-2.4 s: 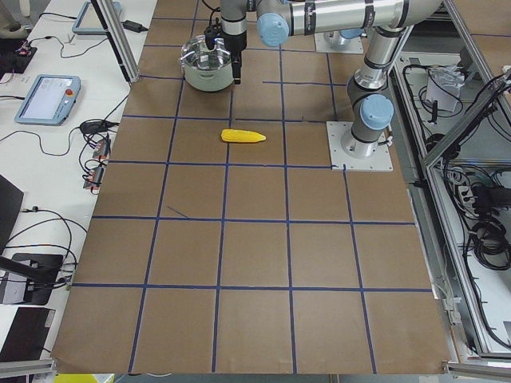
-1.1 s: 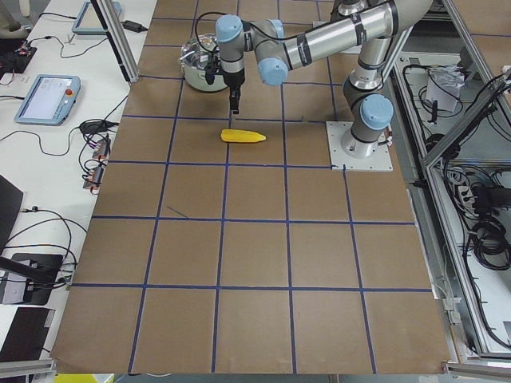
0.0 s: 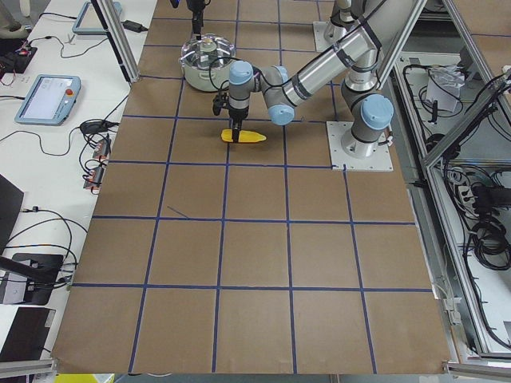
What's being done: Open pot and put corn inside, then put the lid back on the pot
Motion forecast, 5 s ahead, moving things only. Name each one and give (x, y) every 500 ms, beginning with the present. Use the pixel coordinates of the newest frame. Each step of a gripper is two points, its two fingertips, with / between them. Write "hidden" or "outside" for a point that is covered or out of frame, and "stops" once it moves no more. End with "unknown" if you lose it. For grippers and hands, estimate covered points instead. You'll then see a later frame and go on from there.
yellow corn cob: (243, 136) (243, 136) (241, 133) (242, 127) (248, 111) (248, 94) (234, 74) (220, 55) (216, 49) (215, 48) (213, 55)
glass pot lid: (207, 50) (207, 50) (207, 50) (206, 49) (203, 41) (200, 35) hidden hidden hidden hidden hidden
left gripper: (198, 40)/(199, 34) (201, 48)/(202, 41) (202, 48)/(202, 43) (201, 45)/(202, 42) (199, 37)/(200, 34) (197, 31)/(198, 28) outside outside outside outside outside
right gripper: (236, 142)/(236, 133) (233, 143)/(235, 134) (232, 136)/(233, 129) (232, 127)/(233, 122) (236, 111)/(237, 106) (236, 94)/(237, 89) (223, 74)/(224, 69) (210, 54)/(210, 49) (206, 48)/(206, 43) (205, 47)/(205, 42) (199, 56)/(200, 50)

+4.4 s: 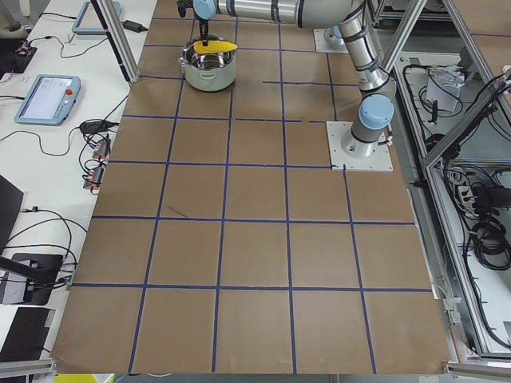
yellow corn cob: (215, 47) (213, 54) (211, 60) stops
glass pot lid: hidden hidden hidden hidden hidden (196, 31) (202, 45) (205, 51) stops
left gripper: outside outside outside outside outside (194, 27)/(195, 24) (198, 43)/(199, 39) (200, 49)/(201, 45) stops
right gripper: (205, 46)/(205, 41) (200, 55)/(200, 49) (194, 64)/(195, 57) (201, 71)/(202, 64) (220, 76)/(220, 70) (239, 82)/(239, 76) stops

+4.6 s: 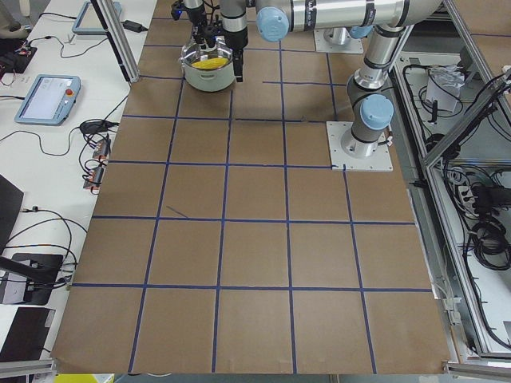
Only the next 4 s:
left gripper: (202, 49)/(203, 45) (201, 49)/(202, 44) (200, 49)/(201, 43) (199, 35)/(199, 29) (197, 19)/(198, 14) outside outside outside outside

